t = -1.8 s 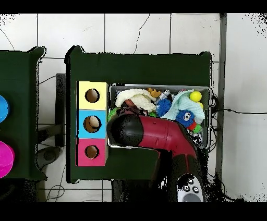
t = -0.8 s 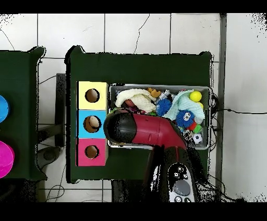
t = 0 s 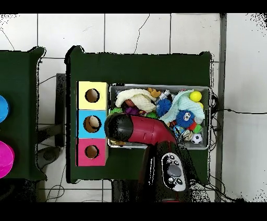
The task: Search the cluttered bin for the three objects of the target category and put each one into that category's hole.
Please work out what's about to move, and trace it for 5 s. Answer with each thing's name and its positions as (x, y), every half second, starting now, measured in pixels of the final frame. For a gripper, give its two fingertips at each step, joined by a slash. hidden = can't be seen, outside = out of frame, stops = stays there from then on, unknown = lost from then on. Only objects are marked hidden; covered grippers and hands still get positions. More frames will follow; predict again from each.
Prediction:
yellow spotted plush animal: (118, 140) hidden hidden hidden hidden hidden hidden hidden hidden (112, 131) (109, 123)
robot gripper: (120, 124)/(136, 125) (113, 127)/(129, 128) (111, 130)/(126, 132) (111, 133)/(125, 136) (111, 136)/(125, 139) (111, 137)/(125, 140) (113, 138)/(125, 141) (114, 138)/(122, 140) (112, 137)/(118, 139) (108, 132)/(114, 133) (105, 124)/(111, 126)

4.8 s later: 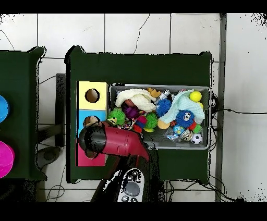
yellow spotted plush animal: (110, 124) (107, 121) (100, 123) (96, 131) (96, 143) (95, 148) (93, 149) (92, 150) (91, 151) hidden hidden
robot gripper: (106, 125)/(112, 127) (103, 123)/(110, 124) (96, 125)/(103, 126) (92, 132)/(99, 133) (92, 143)/(99, 145) (91, 148)/(97, 150) (89, 149)/(96, 152) (88, 150)/(95, 153) (82, 153)/(95, 157) (80, 156)/(95, 160) (81, 153)/(96, 157)

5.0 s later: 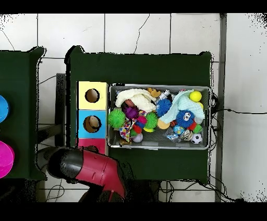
robot gripper: (81, 153)/(96, 157) (91, 135)/(107, 139) (110, 121)/(126, 125) (129, 108)/(145, 112) (142, 96)/(158, 100) (142, 93)/(158, 98) (141, 93)/(156, 97) (144, 92)/(159, 95) (148, 90)/(163, 92) stops

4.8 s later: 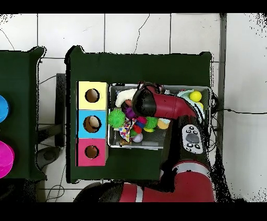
brown plush animal: hidden hidden hidden hidden hidden hidden (153, 93) (153, 93) (151, 93) (144, 91) (139, 95)
robot gripper: (149, 89)/(164, 92) (147, 91)/(161, 94) (146, 92)/(161, 95) (146, 93)/(161, 95) (147, 94)/(161, 96) (147, 94)/(160, 96) (148, 95)/(159, 96) (150, 95)/(157, 96) (148, 95)/(154, 96) (141, 94)/(148, 95) (136, 97)/(143, 97)

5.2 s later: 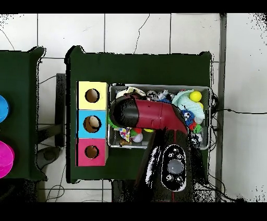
robot gripper: (134, 98)/(141, 99) (126, 110)/(133, 110) (113, 124)/(120, 125) (102, 138)/(108, 139) (88, 157)/(95, 158) (82, 170)/(88, 171) (81, 173)/(88, 175) (80, 171)/(86, 172) (82, 161)/(89, 163) (90, 152)/(96, 154) (89, 152)/(96, 153)

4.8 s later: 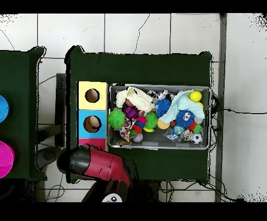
robot gripper: (90, 152)/(96, 153) (89, 152)/(96, 153) (84, 152)/(97, 155) (80, 154)/(95, 157) (81, 151)/(96, 154) (83, 146)/(98, 149) (86, 145)/(97, 147) (89, 147)/(96, 148) (90, 149)/(94, 150) (89, 152)/(93, 153) (89, 152)/(93, 152)

